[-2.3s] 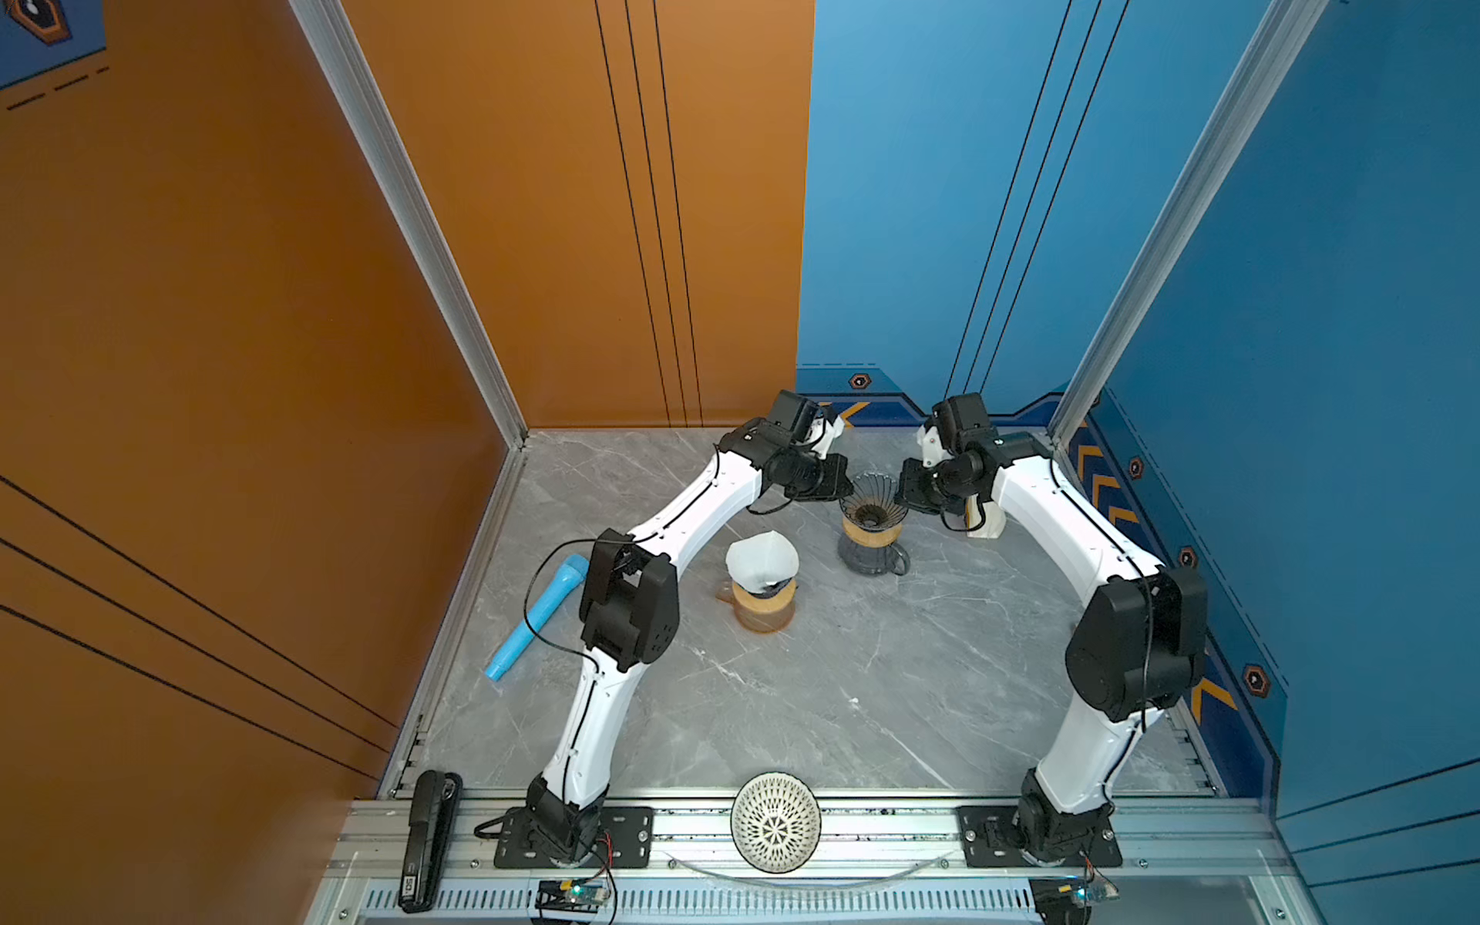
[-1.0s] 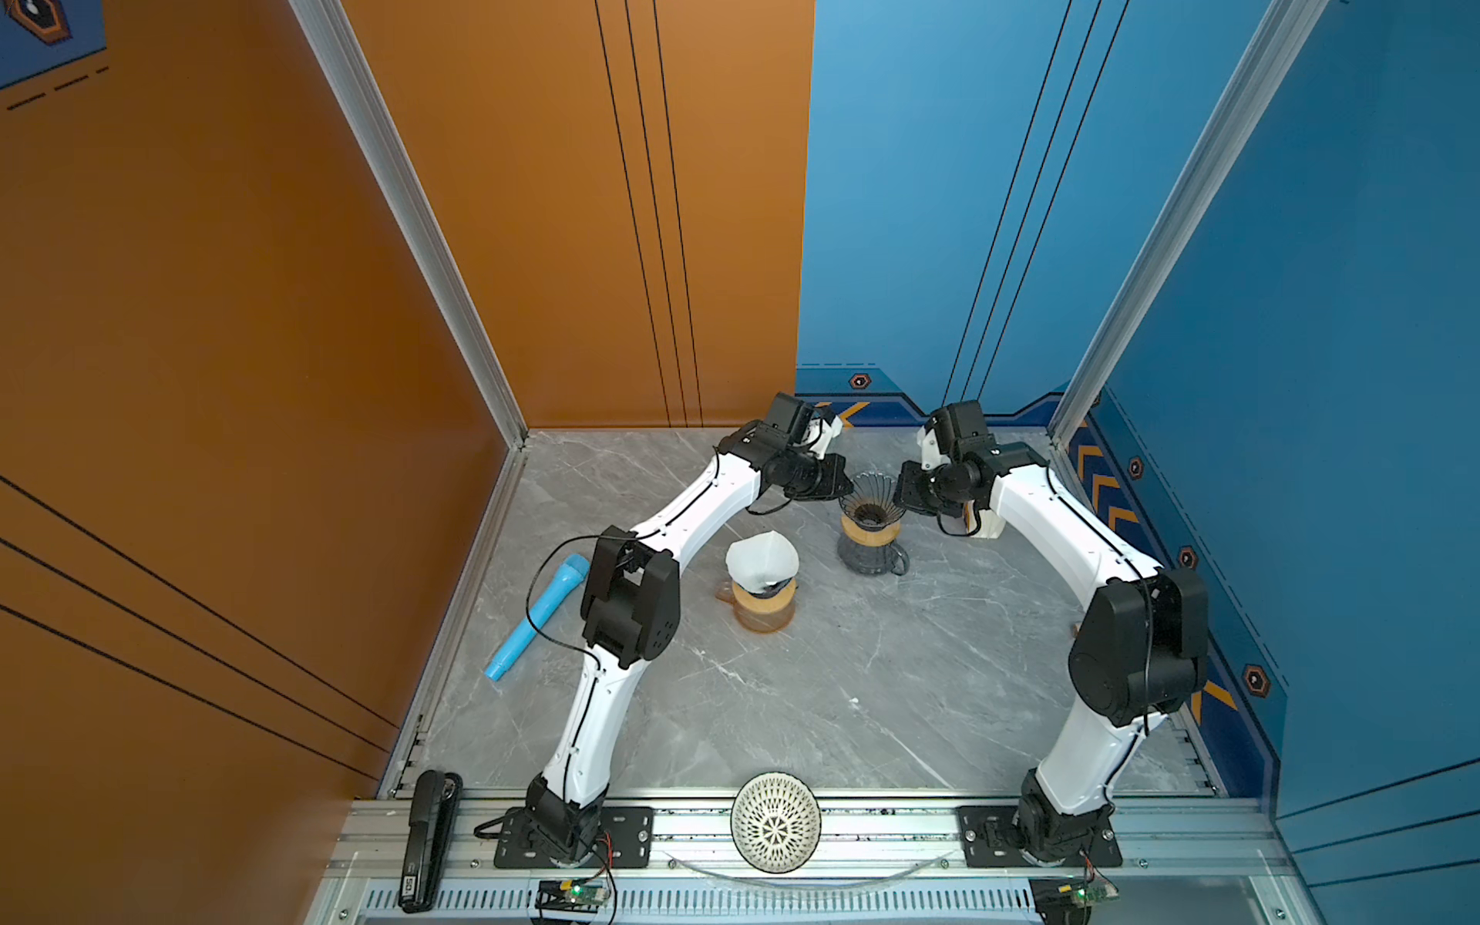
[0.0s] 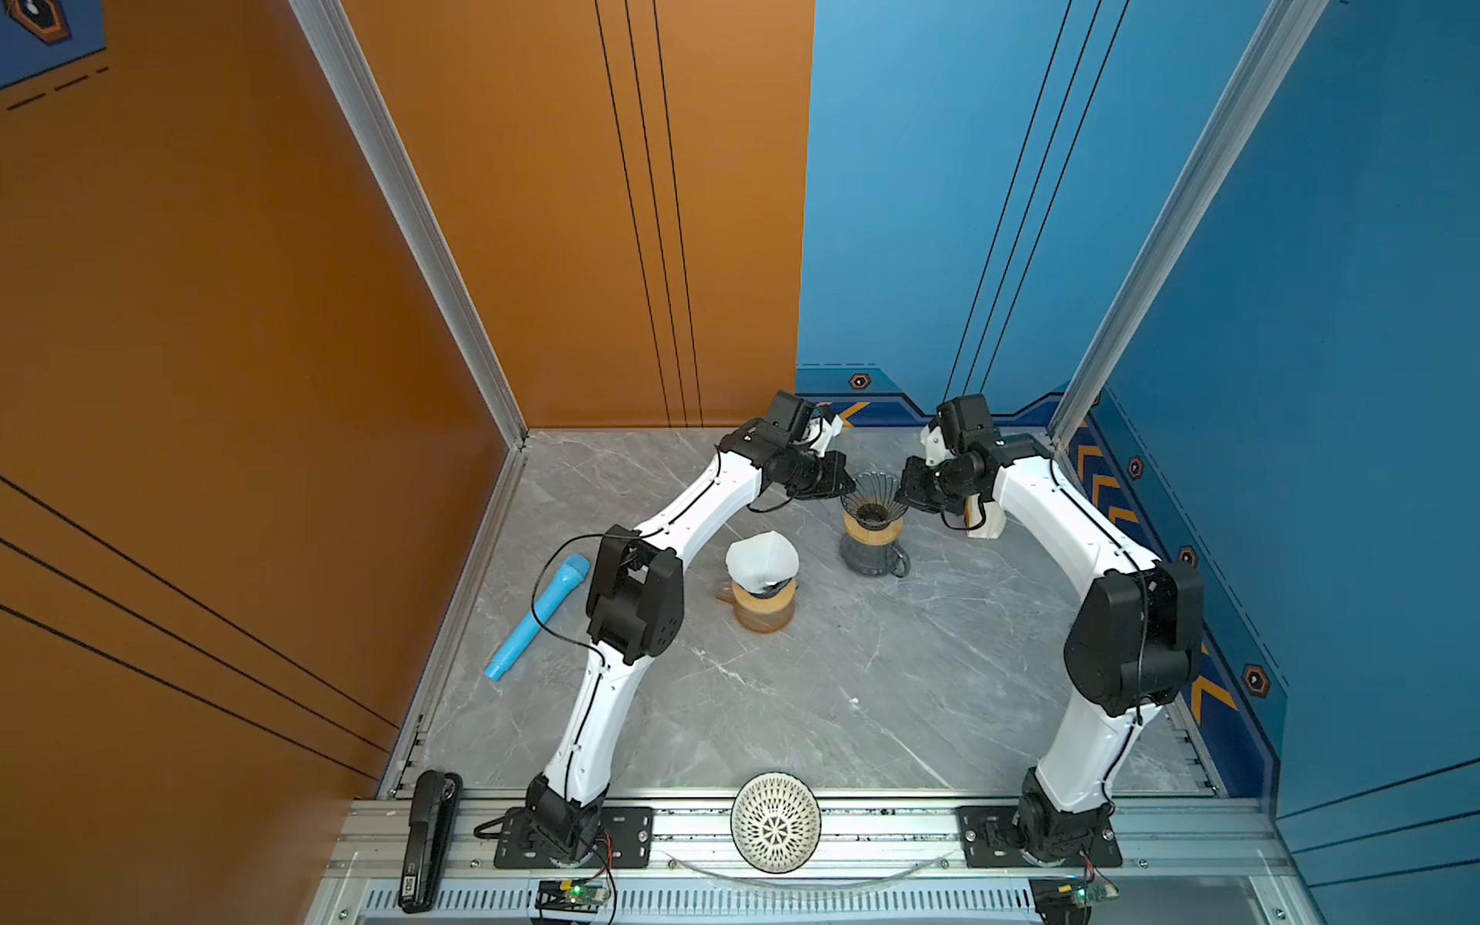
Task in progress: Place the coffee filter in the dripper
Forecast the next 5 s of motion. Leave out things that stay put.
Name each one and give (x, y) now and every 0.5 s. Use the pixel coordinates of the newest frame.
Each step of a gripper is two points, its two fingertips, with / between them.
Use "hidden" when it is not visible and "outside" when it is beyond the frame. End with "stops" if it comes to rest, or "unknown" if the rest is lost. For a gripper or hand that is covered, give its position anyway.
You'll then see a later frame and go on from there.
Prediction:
robot's left gripper: (854, 490)/(856, 490) (854, 490)/(857, 490) (852, 495)/(860, 495) (850, 495)/(866, 493) (842, 487)/(872, 486) (830, 454)/(872, 457) (799, 474)/(847, 481) (768, 486)/(816, 490) (770, 481)/(817, 482) (774, 472)/(819, 470) (773, 470)/(818, 467)
robot's right gripper: (902, 499)/(903, 499) (902, 499)/(903, 499) (900, 495)/(904, 497) (897, 489)/(910, 494) (917, 469)/(935, 473) (989, 491)/(1009, 495) (1014, 510)/(1025, 514) (1006, 502)/(1015, 505) (1003, 501)/(1008, 502) stops

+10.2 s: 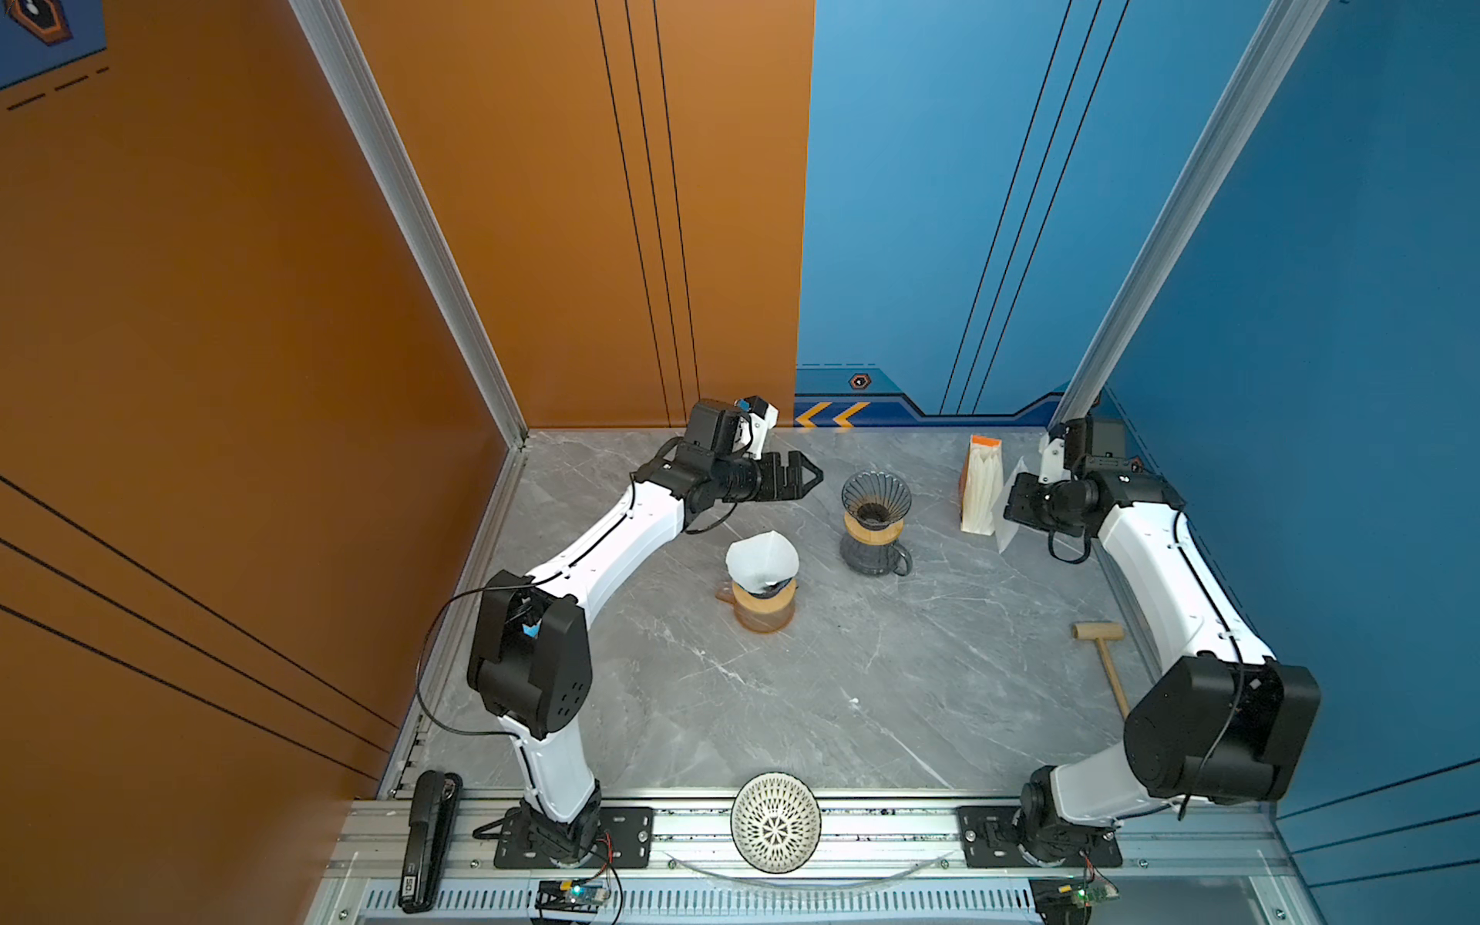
white paper coffee filter: (1013, 504) (951, 487) (900, 482) (881, 487) stops
robot's left gripper: (778, 480)/(821, 476) (776, 479)/(820, 477) (780, 478)/(824, 477) (802, 470)/(846, 472) (815, 470)/(858, 471) (829, 474)/(868, 471) (841, 477)/(876, 473) (833, 492)/(866, 488) stops
robot's right gripper: (1014, 506)/(1015, 507) (960, 475)/(961, 476) (907, 484)/(908, 484) (886, 489)/(887, 489) (880, 494)/(881, 494) (877, 494)/(878, 494) (877, 494)/(878, 494) (878, 496)/(879, 496) (886, 497)/(889, 497) (891, 493)/(899, 493) (895, 491)/(909, 491)

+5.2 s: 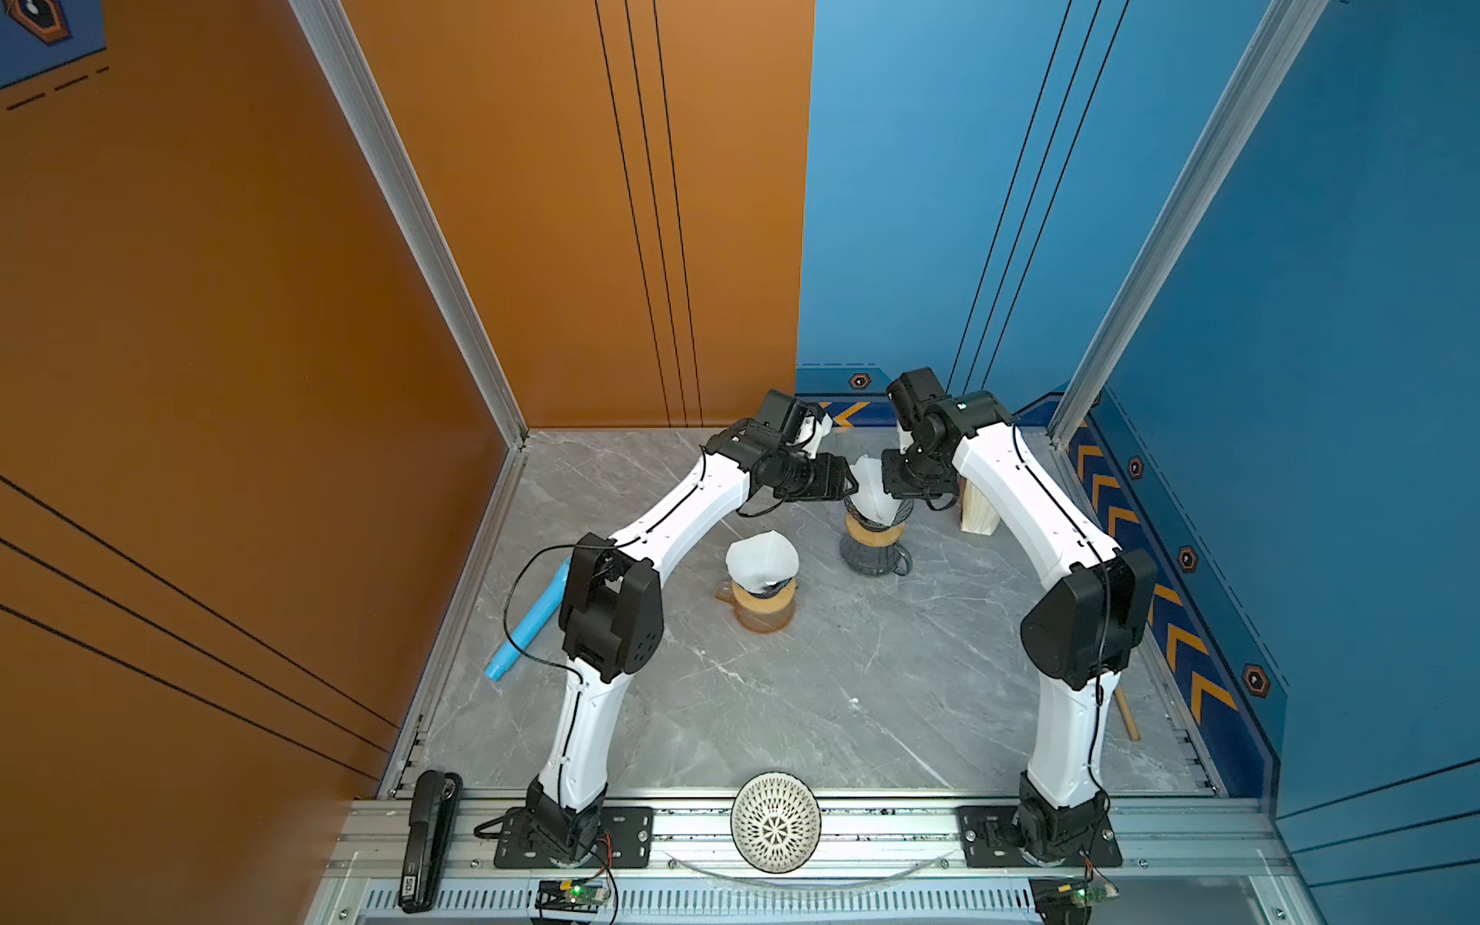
robot's left gripper: (825, 490)/(859, 488) (831, 492)/(864, 491) (832, 497)/(865, 496) (831, 501)/(863, 500) (830, 506)/(862, 505) (829, 502)/(861, 500) (826, 493)/(859, 492) (823, 469)/(861, 470) (798, 453)/(848, 458) (720, 464)/(774, 469) (613, 519)/(673, 516)
robot's right gripper: (896, 492)/(911, 492) (908, 496)/(927, 497) (907, 503)/(925, 505) (906, 503)/(922, 505) (903, 506)/(919, 508) (900, 508)/(916, 510) (896, 509)/(914, 510) (901, 484)/(925, 487) (917, 477)/(953, 482) (955, 485)/(1018, 494) (991, 538)/(1051, 558)

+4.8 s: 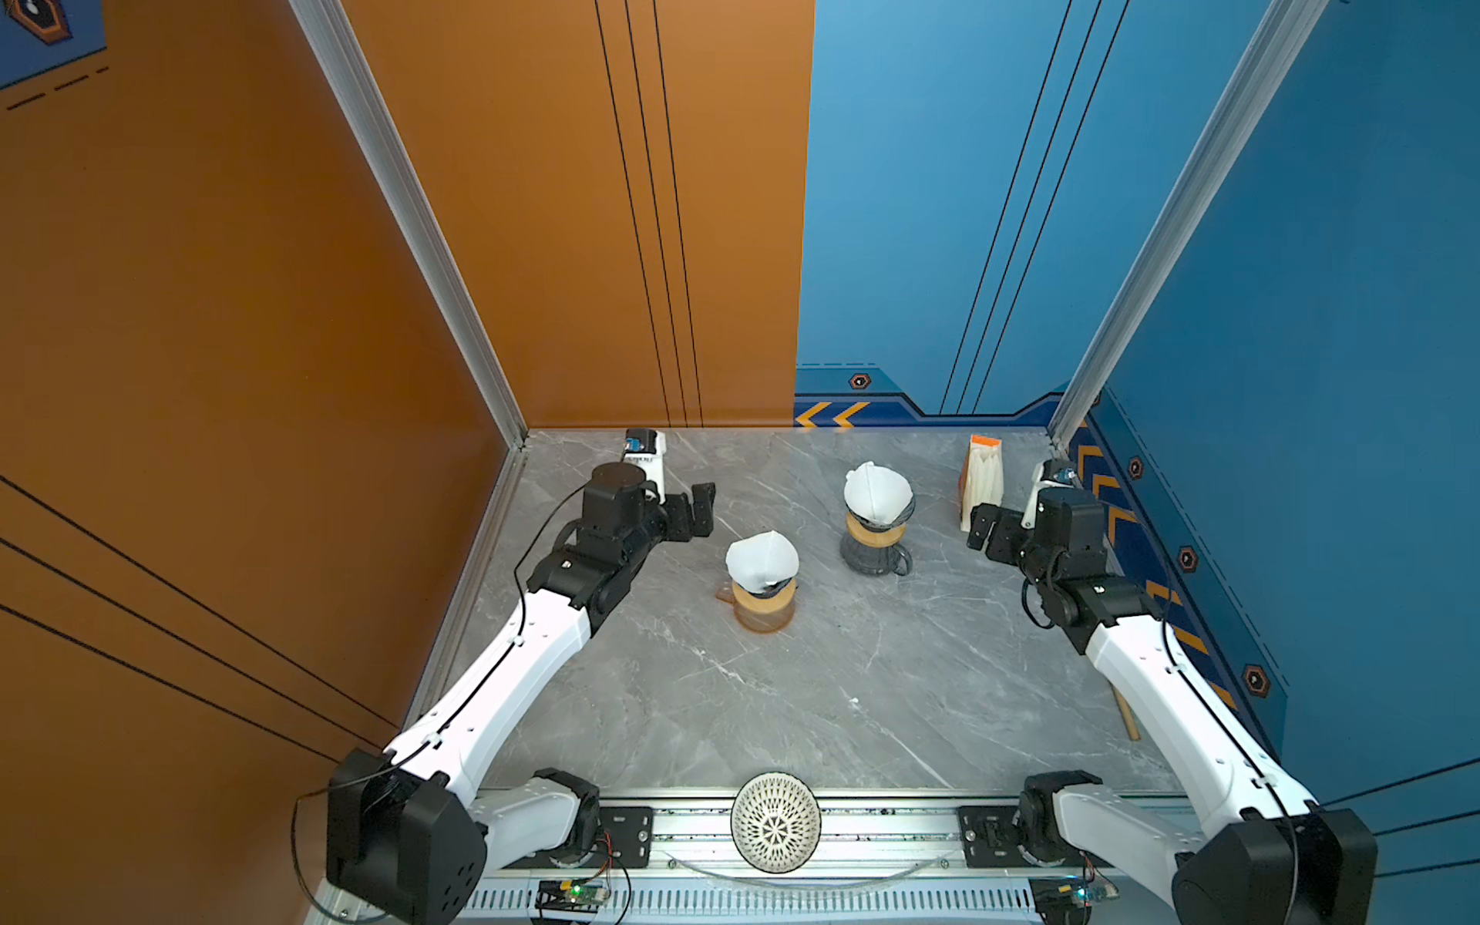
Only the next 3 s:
robot's left gripper: (654, 486)/(712, 488) (582, 566)/(642, 563) (571, 573)/(630, 570) (574, 565)/(630, 561) stops
robot's right gripper: (978, 512)/(1041, 527) (986, 561)/(1044, 581) (975, 548)/(1033, 561) stops

